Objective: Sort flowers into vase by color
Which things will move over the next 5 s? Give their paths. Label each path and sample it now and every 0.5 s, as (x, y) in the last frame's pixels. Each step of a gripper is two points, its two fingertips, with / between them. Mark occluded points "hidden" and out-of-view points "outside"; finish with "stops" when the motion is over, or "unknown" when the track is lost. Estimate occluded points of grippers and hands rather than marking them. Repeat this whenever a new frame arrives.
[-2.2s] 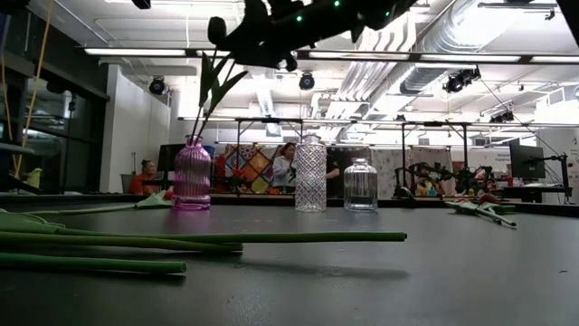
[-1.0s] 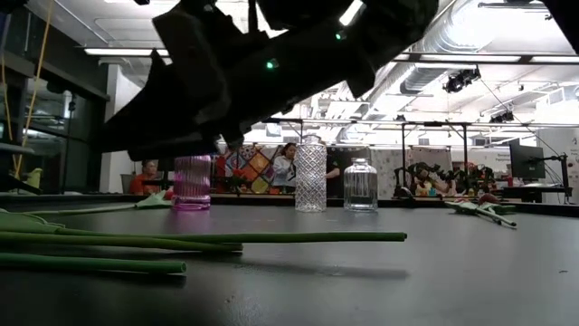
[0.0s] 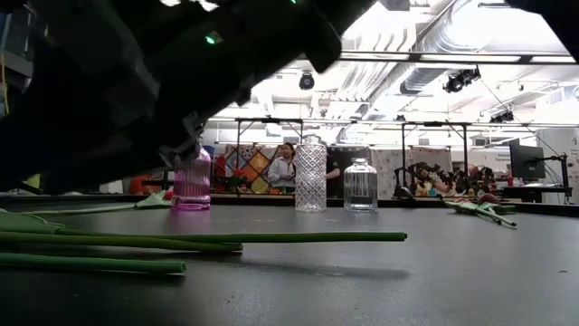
dark purple tulip: (163, 234) (163, 234) (156, 232) (175, 224) (258, 209) (302, 143) (249, 51) (210, 45) (194, 48) (196, 54) (197, 60)
right gripper: (0, 181)/(43, 191) (0, 210)/(57, 207) (9, 230)/(46, 224) (88, 232)/(96, 227) (221, 217)/(227, 214) (258, 122)/(263, 119) (239, 2)/(244, 0) (212, 4)/(217, 3) (197, 17)/(202, 14) (194, 32)/(200, 30) (191, 48)/(198, 45)

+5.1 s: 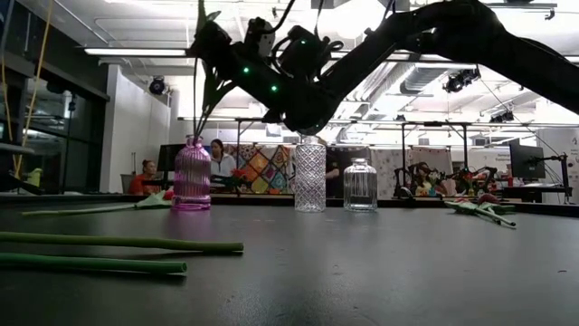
dark purple tulip: (197, 62) (199, 75) (203, 89) stops
right gripper: (191, 51)/(198, 48) (186, 53)/(204, 51) (179, 55)/(216, 54) (166, 55)/(212, 54) (162, 64)/(206, 59) (175, 72)/(207, 67) (229, 89)/(252, 83) (310, 119)/(326, 108) (407, 146)/(430, 139) (448, 181)/(478, 180) (446, 202)/(477, 201)

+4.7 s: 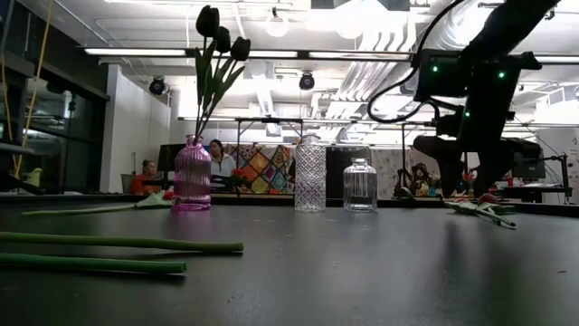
red tulip: (474, 210) (474, 210) (474, 210) (473, 210) (472, 210) (470, 209) (470, 209) (470, 209) (468, 209) (459, 185) (410, 123)
right gripper: (446, 198)/(477, 197) (447, 204)/(478, 203) (448, 211)/(478, 209) (451, 212)/(479, 210) (455, 212)/(479, 210) (459, 212)/(479, 209) (456, 210)/(474, 207) (457, 210)/(473, 208) (457, 215)/(466, 213) (434, 181)/(441, 179) (391, 111)/(398, 109)

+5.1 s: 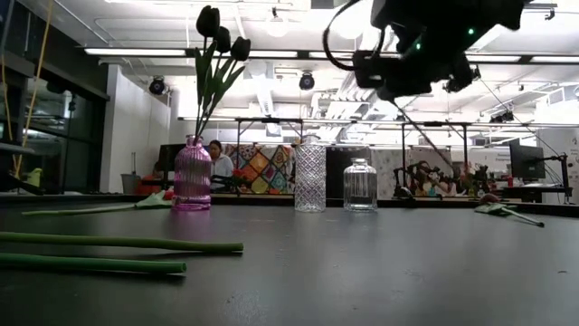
red tulip: (398, 109) (344, 67) (313, 55) (305, 61) (305, 65) (297, 74) (301, 110) stops
right gripper: (382, 96)/(388, 94) (333, 34)/(340, 31) (309, 5)/(315, 3) (303, 10)/(308, 8) (298, 24)/(304, 22) (289, 53)/(297, 50) (304, 66)/(324, 72) (309, 74)/(319, 98) (175, 125)/(193, 160) (0, 172)/(42, 180) (0, 181)/(0, 186)

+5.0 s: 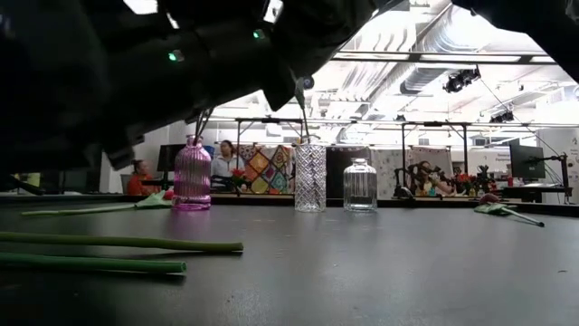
tulip with olive-green stem: (118, 242) (118, 242) (119, 240) (119, 235) (114, 230) (122, 210) (113, 149) (281, 75) (394, 41) (316, 33) (298, 35)
tulip with bright green stem: (90, 264) (90, 264) (93, 263) (98, 259) (103, 252) (109, 225) stops
right gripper: (0, 181)/(0, 186) (0, 211)/(0, 207) (0, 229)/(0, 222) (0, 239)/(0, 231) (0, 233)/(0, 228) (126, 224)/(134, 220) (119, 161)/(126, 158) (278, 80)/(284, 77) (369, 0)/(375, 0) outside outside

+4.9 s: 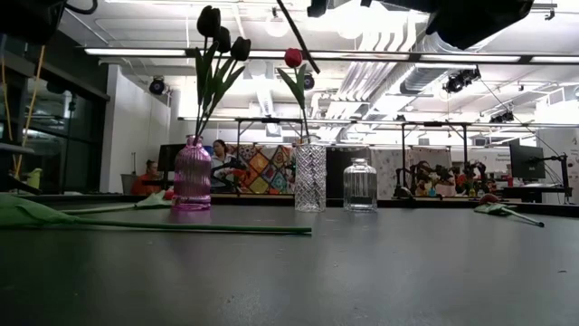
tulip with olive-green stem: (298, 35) (297, 35) (292, 37) (291, 38) (271, 54) (246, 74) (240, 85) (247, 90) (270, 80) (300, 77) (315, 82)
right gripper: outside outside outside outside outside outside outside outside outside (294, 0)/(301, 0) (312, 10)/(319, 8)

